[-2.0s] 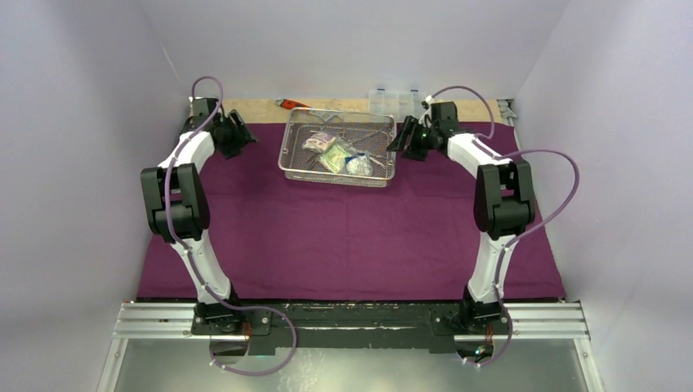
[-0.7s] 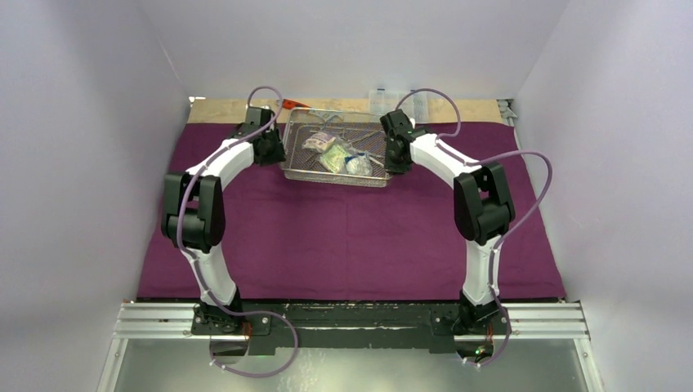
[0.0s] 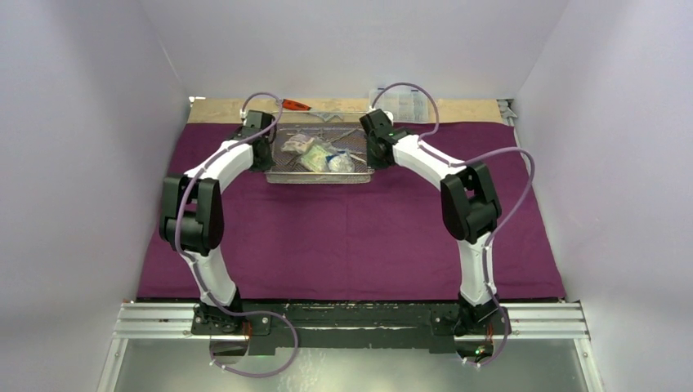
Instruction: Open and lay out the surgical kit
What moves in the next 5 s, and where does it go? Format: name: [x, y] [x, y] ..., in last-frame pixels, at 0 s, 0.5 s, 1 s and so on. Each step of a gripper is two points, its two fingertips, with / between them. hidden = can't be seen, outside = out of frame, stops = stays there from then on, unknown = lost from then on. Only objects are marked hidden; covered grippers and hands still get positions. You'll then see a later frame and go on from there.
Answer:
wire mesh tray: [319, 147] [332, 146] [369, 146] [398, 148] [402, 154] [408, 152] [418, 149] [423, 148] stops
blue and white packet: [340, 162] [352, 162] [388, 163] [416, 166] [421, 172] [428, 170] [438, 166] [443, 164] stops
yellow-green packet: [316, 157] [329, 154] [366, 155] [394, 158] [397, 164] [404, 162] [415, 159] [420, 157] stops
pink and white packet: [298, 143] [311, 140] [347, 139] [375, 141] [380, 147] [386, 147] [394, 145] [398, 144] stops
thin metal tweezers: [298, 161] [309, 158] [345, 157] [373, 160] [377, 166] [384, 165] [395, 163] [400, 163] stops
flat steel forceps: [296, 156] [307, 152] [343, 152] [371, 155] [376, 160] [383, 160] [393, 158] [398, 157] stops
robot's left gripper: [263, 168]/[263, 168] [269, 158]/[269, 158] [314, 152]/[315, 152] [346, 157]/[347, 157] [346, 163]/[346, 163] [359, 159]/[359, 159] [367, 162]/[368, 162] [365, 164]/[374, 164] [351, 153]/[364, 152] [286, 130]/[311, 125] [257, 139]/[288, 132]
robot's right gripper: [374, 166]/[374, 166] [384, 166]/[384, 166] [429, 172]/[429, 172] [459, 174]/[459, 174] [462, 180]/[462, 180] [474, 178]/[475, 178] [481, 168]/[481, 168] [485, 165]/[494, 166] [485, 155]/[506, 163] [475, 170]/[494, 183] [464, 172]/[482, 185]

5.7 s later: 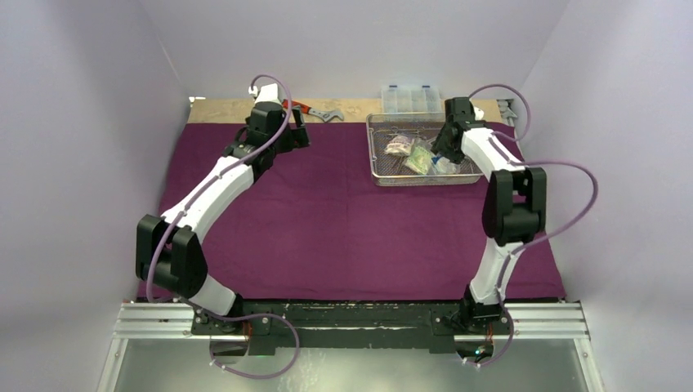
blue and white packet: [445, 165] [446, 165] [447, 165] [446, 166] [447, 165] [453, 185] [459, 209] [465, 233] [471, 256] stops
robot's right gripper: [438, 153]/[450, 159] [437, 160]/[449, 166] [444, 143]/[453, 147] [438, 162]/[446, 166] [444, 163]/[444, 163] [462, 150]/[462, 150] [477, 232]/[477, 232] [475, 247]/[476, 247] [457, 210]/[480, 223] [433, 139]/[446, 146] [417, 150]/[429, 155]

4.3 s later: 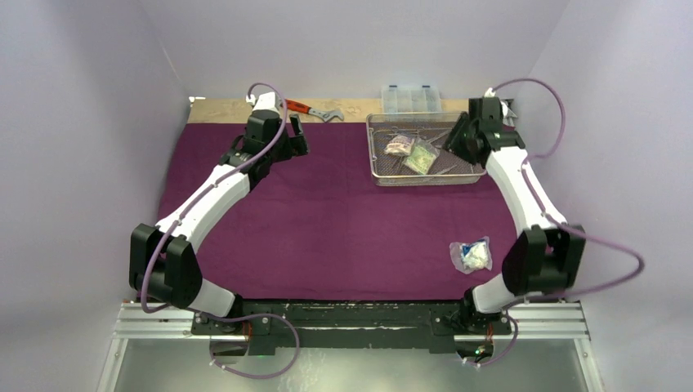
robot's right gripper: [445, 146]/[459, 154] [417, 150]/[431, 156] [419, 151]/[429, 154] [420, 146]/[430, 150] [415, 140]/[440, 148] [427, 142]/[429, 143] [416, 143]/[438, 150] [420, 144]/[433, 148] [426, 142]/[426, 142] [433, 123]/[433, 123] [426, 136]/[446, 143]

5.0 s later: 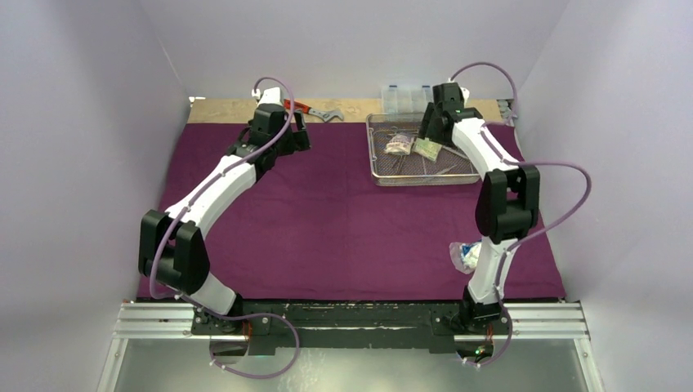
yellow-green packet: [429, 148] [431, 151] [435, 154] [437, 173] [436, 249] [436, 257] stops
pink and white packet: [400, 145] [400, 145] [400, 145] [400, 145] [400, 145] [400, 145] [400, 145] [400, 145] [401, 143] [402, 131] [405, 186]
robot's left gripper: [279, 143]/[306, 137] [279, 143]/[306, 137] [279, 143]/[306, 137] [279, 149]/[306, 143] [277, 160]/[303, 153] [276, 158]/[302, 152] [276, 158]/[302, 151] [282, 144]/[308, 137] [287, 137]/[313, 132] [286, 137]/[312, 132] [285, 145]/[311, 140]
robot's right gripper: [426, 137]/[446, 143] [430, 148]/[436, 150] [437, 143]/[437, 143] [438, 191]/[438, 191] [436, 259]/[443, 261] [435, 236]/[445, 239] [411, 148]/[432, 158] [398, 138]/[418, 149] [406, 144]/[408, 145] [407, 132]/[407, 132] [412, 180]/[412, 180]

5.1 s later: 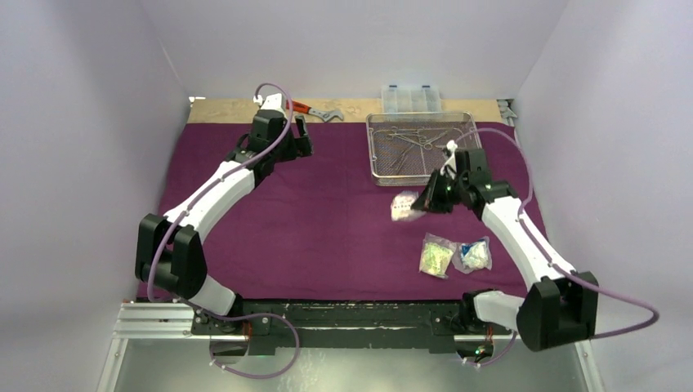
pink and white packet: [406, 207] [403, 250] [404, 255] stops
thin metal tweezers: [402, 164] [402, 164] [402, 164] [402, 164] [402, 164] [402, 164] [402, 164] [402, 164] [402, 164] [402, 159] [392, 153]
robot's left gripper: [284, 149]/[310, 144] [284, 155]/[309, 150] [283, 154]/[308, 149] [281, 156]/[307, 150] [280, 155]/[306, 150] [277, 151]/[303, 146] [277, 139]/[304, 133] stops
robot's right gripper: [413, 207]/[413, 207] [411, 250]/[421, 254] [406, 231]/[414, 234] [399, 253]/[406, 256] [412, 246]/[421, 250] [400, 167]/[417, 174] [409, 147]/[422, 152] [399, 160]/[409, 163] [402, 163]/[405, 164] [406, 152]/[406, 152] [403, 126]/[403, 126]

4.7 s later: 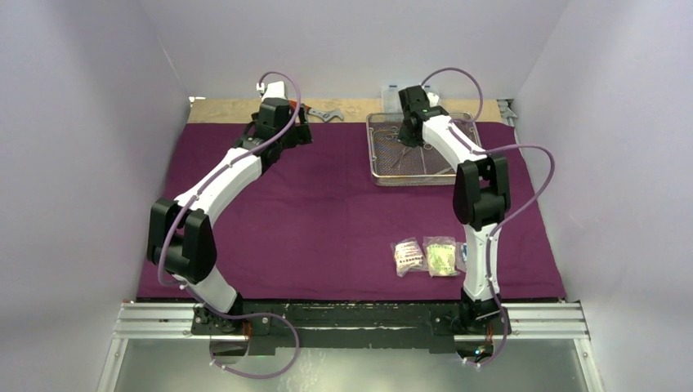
thin metal tweezers: [403, 155] [383, 151] [372, 198] [362, 246] stops
flat steel forceps: [400, 158] [400, 158] [400, 158] [400, 158] [400, 158] [400, 158] [400, 158] [400, 158] [400, 158] [400, 151] [396, 128]
robot's left gripper: [280, 136]/[306, 131] [274, 140]/[301, 134] [264, 170]/[290, 161] [260, 181]/[287, 172] [259, 181]/[285, 173] [254, 177]/[281, 169] [260, 150]/[288, 141] [262, 144]/[290, 137] [262, 142]/[290, 135] [263, 142]/[291, 135] [287, 133]/[313, 129]
robot's right gripper: [407, 143]/[407, 143] [385, 136]/[385, 136] [363, 226]/[363, 226] [360, 242]/[360, 242] [349, 242]/[367, 243] [359, 173]/[376, 176] [394, 133]/[412, 139] [397, 142]/[408, 146] [402, 147]/[409, 150] [405, 147]/[405, 147] [401, 109]/[402, 109]

